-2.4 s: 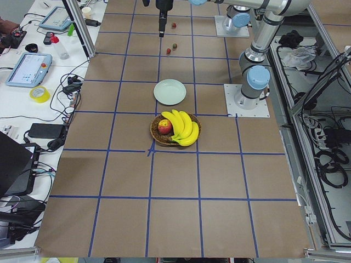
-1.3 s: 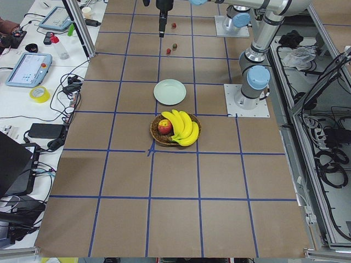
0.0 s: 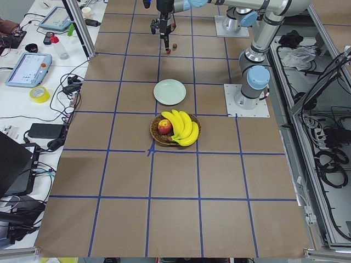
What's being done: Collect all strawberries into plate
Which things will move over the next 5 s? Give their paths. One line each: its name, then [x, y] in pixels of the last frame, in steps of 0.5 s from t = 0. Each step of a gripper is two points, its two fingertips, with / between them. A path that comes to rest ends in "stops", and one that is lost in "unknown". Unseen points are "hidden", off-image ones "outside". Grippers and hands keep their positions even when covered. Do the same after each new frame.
red strawberry: [168, 51] [168, 51] [167, 51] [167, 55] [168, 63] [168, 66] stops
red strawberry: [175, 46] [175, 46] [175, 46] [175, 46] [175, 46] [175, 46] [175, 46] [175, 46] [174, 49] [173, 52] [173, 59]
robot's right gripper: [167, 51]/[167, 44] [169, 54]/[168, 49] [169, 54]/[169, 52] [166, 57]/[166, 55] [168, 68]/[169, 65] [165, 64]/[166, 57] [167, 49]/[167, 41] [173, 51]/[173, 43] [175, 51]/[175, 47] [172, 55]/[173, 53] [172, 64]/[173, 61]

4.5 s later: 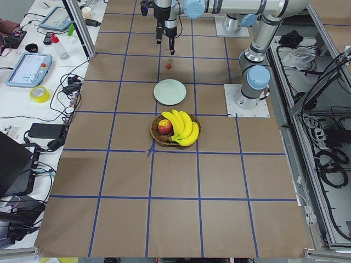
red strawberry: [168, 66] [168, 66] [168, 66] [168, 66] [168, 67] [168, 67] [168, 68] [168, 68] [168, 67] [168, 66] [163, 74]
red strawberry: [173, 52] [173, 59] [173, 63] [173, 63] [173, 63] [173, 63] [173, 63] [173, 63] [173, 63] [173, 63] hidden
robot's left gripper: [159, 44]/[160, 33] [159, 45]/[160, 33] [159, 45]/[160, 34] [159, 47]/[159, 35] [160, 53]/[155, 42] [167, 60]/[159, 52] [169, 66]/[161, 59] [170, 70]/[163, 63] [169, 70]/[166, 66] [167, 68]/[164, 65] [163, 77]/[161, 73]
robot's right gripper: [172, 55]/[173, 53] [172, 64]/[173, 61] [166, 50]/[167, 43] [164, 28]/[165, 21] [173, 26]/[173, 20] [175, 28]/[175, 24] [172, 25]/[172, 23] [167, 29]/[167, 27] [167, 38]/[167, 36] [167, 42]/[168, 41] [166, 54]/[167, 52]

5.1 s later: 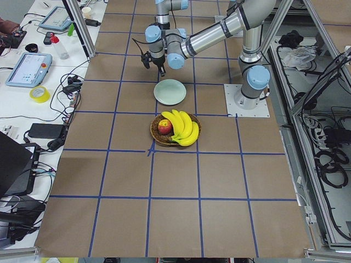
red strawberry: [163, 75] [169, 81] [175, 87] [180, 91] stops
red strawberry: hidden hidden hidden hidden [173, 63] [173, 63] [173, 63] [172, 64] [168, 68] [164, 74] [162, 83]
robot's left gripper: [163, 78]/[161, 75] [167, 92]/[166, 88] [168, 94]/[166, 86] [165, 79]/[164, 69] [167, 66]/[168, 56] [170, 63]/[172, 54] [173, 66]/[175, 58] [174, 66]/[174, 62] [168, 66]/[169, 63] [165, 80]/[165, 77] [167, 88]/[167, 84]
robot's right gripper: [166, 55]/[167, 53] [168, 58]/[168, 55] [167, 49]/[167, 45] [162, 17]/[164, 10] outside outside stops

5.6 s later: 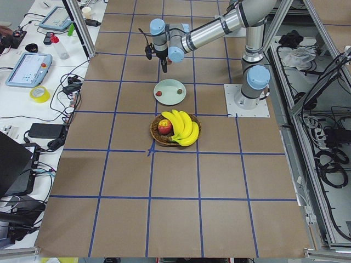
red strawberry: [170, 60] [170, 60] [170, 60] [170, 60] [169, 60] [167, 63] [163, 69] [162, 78] [170, 90] [166, 90] [163, 90]
robot's left gripper: [166, 73]/[164, 63] [166, 59]/[166, 50] [166, 62]/[168, 54] [168, 66]/[171, 59] [168, 65]/[170, 60] [167, 63]/[168, 60] [160, 70]/[161, 67] [165, 85]/[166, 81] [169, 92]/[170, 86] [162, 83]/[163, 73] [153, 45]/[155, 35]

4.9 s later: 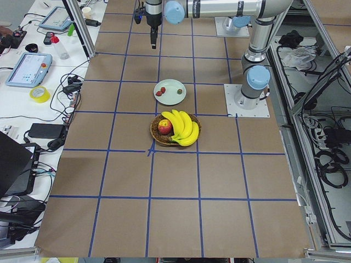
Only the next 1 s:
robot's left gripper: [155, 51]/[156, 42] [153, 32]/[154, 22] [158, 37]/[158, 26]

